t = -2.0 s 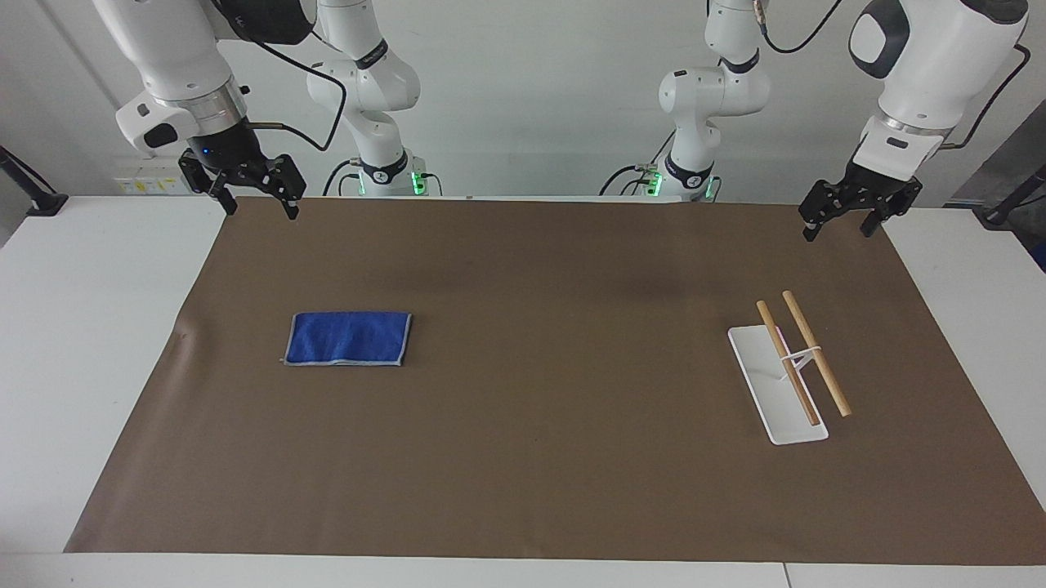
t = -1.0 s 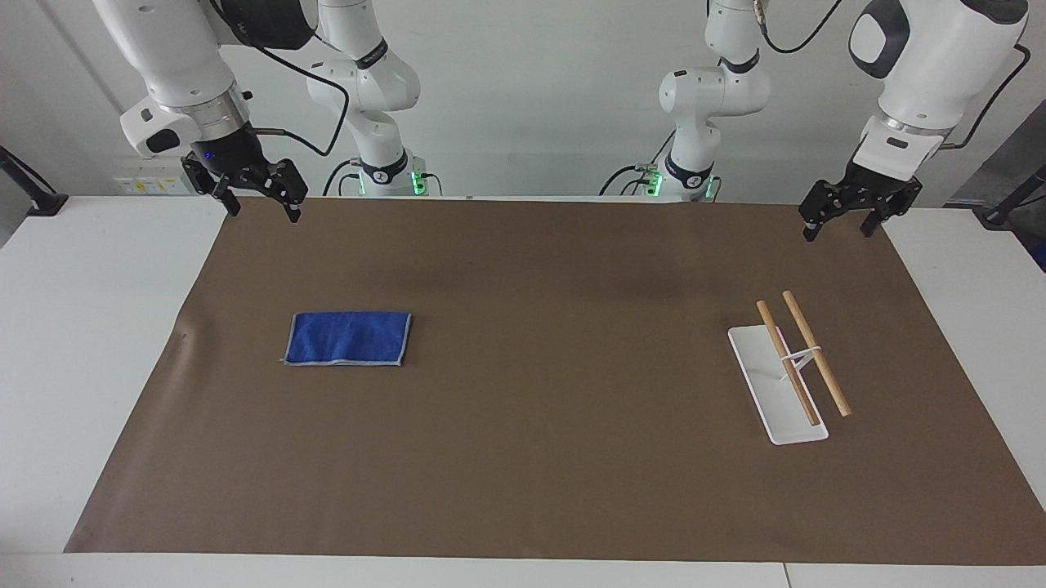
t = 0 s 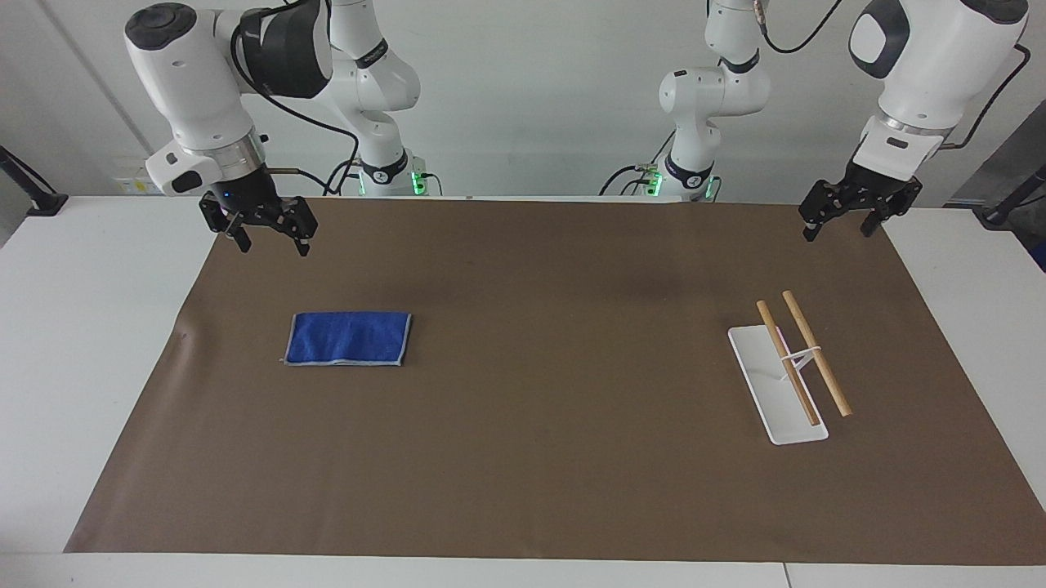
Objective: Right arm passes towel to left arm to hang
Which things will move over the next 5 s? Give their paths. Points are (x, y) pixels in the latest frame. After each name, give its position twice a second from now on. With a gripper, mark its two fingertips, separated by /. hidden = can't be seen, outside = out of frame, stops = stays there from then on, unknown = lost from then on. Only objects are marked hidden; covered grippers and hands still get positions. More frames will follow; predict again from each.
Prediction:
blue towel: (348, 338) (348, 338) (348, 338) (348, 338) (348, 342) (369, 356) (393, 353) (438, 347) (532, 333) (564, 325) (595, 305)
robot's left gripper: (812, 237)/(865, 232) (812, 237)/(865, 232) (812, 237)/(865, 232) (811, 237)/(865, 232) (811, 237)/(865, 232) (809, 237)/(862, 233) (809, 237)/(862, 233) (808, 236)/(862, 232) (787, 235)/(835, 233) (784, 288)/(789, 272) (726, 317)/(704, 301)
robot's right gripper: (248, 248)/(303, 252) (298, 323)/(348, 323) (313, 338)/(357, 338) (318, 340)/(361, 340) (334, 345)/(348, 345) (349, 348)/(351, 348) (377, 346)/(378, 346) (420, 339)/(420, 339) (521, 326)/(521, 327) (543, 322)/(543, 322) (577, 304)/(577, 305)

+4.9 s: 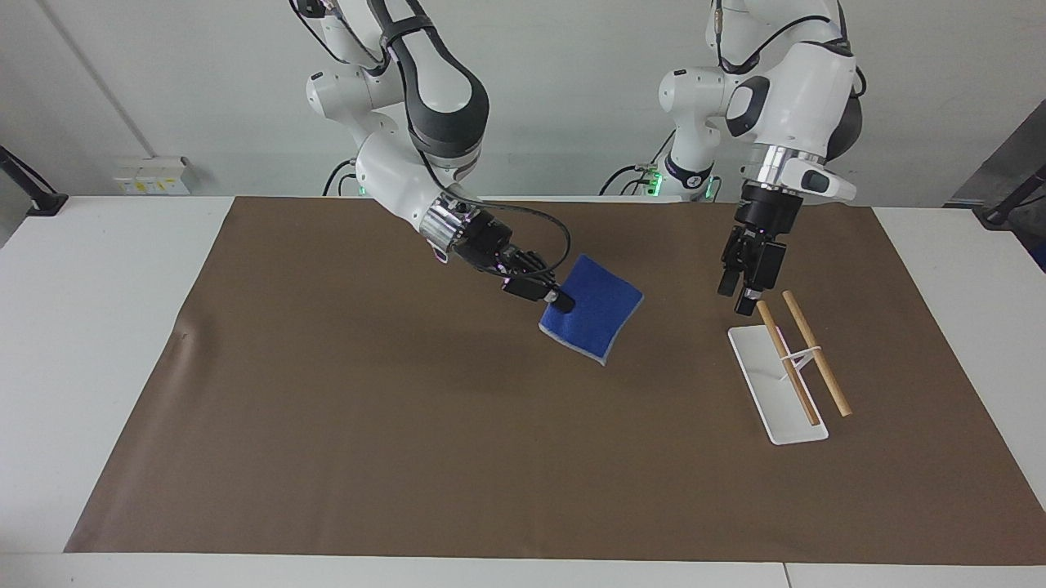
blue towel: (592, 307) (605, 300) (610, 298) (611, 300) (610, 302) (613, 305) (725, 334) (764, 346) (718, 345) (747, 348) (805, 353)
robot's left gripper: (746, 312)/(728, 295) (685, 308)/(663, 294) (677, 321)/(657, 304) (661, 325)/(646, 303) (650, 322)/(641, 307) (649, 318)/(648, 317) (753, 343)/(752, 343) (801, 352)/(800, 351) (756, 351)/(755, 351) (767, 355)/(766, 354) (876, 352)/(874, 352)
robot's right gripper: (571, 307)/(571, 307) (597, 297)/(596, 297) (596, 298)/(595, 299) (596, 299)/(595, 300) (596, 299)/(595, 300) (596, 300)/(595, 301) (580, 307)/(577, 316) (507, 340)/(522, 341) (440, 366)/(474, 359) (385, 381)/(432, 368) (330, 378)/(383, 362)

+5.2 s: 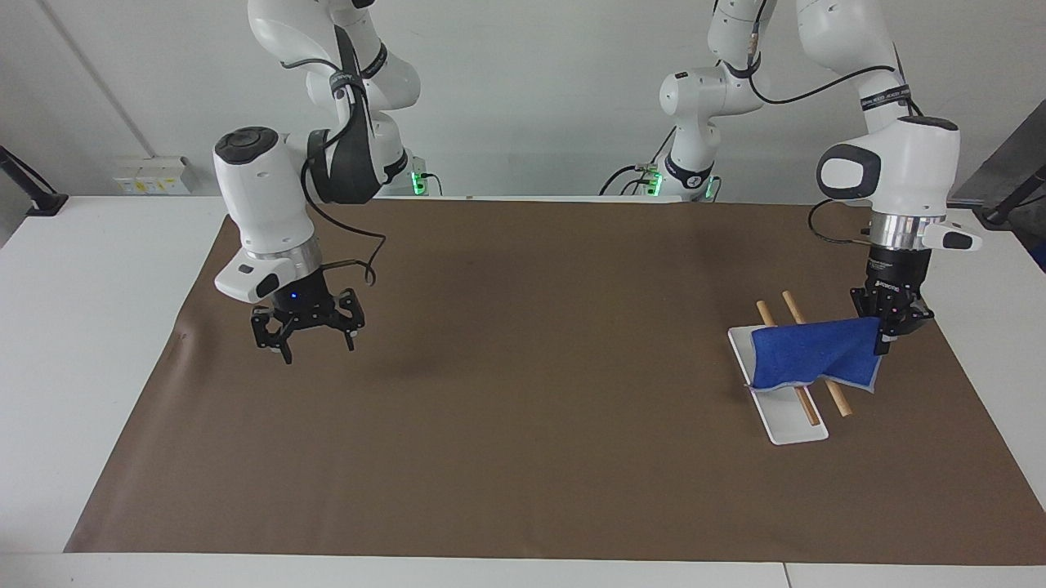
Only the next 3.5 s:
blue towel: (816, 353) (816, 356) (810, 359) (800, 361) stops
robot's left gripper: (883, 353)/(881, 352) (877, 352)/(875, 351) (880, 351)/(870, 346) (901, 356)/(859, 334) (894, 344)/(879, 308) (843, 305)/(869, 279) (822, 230)/(869, 218) (821, 221)/(873, 212)
robot's right gripper: (293, 360)/(350, 348) (272, 298)/(330, 303) (243, 236)/(296, 246) (244, 220)/(296, 230) (245, 222)/(299, 231) (248, 219)/(305, 227) stops

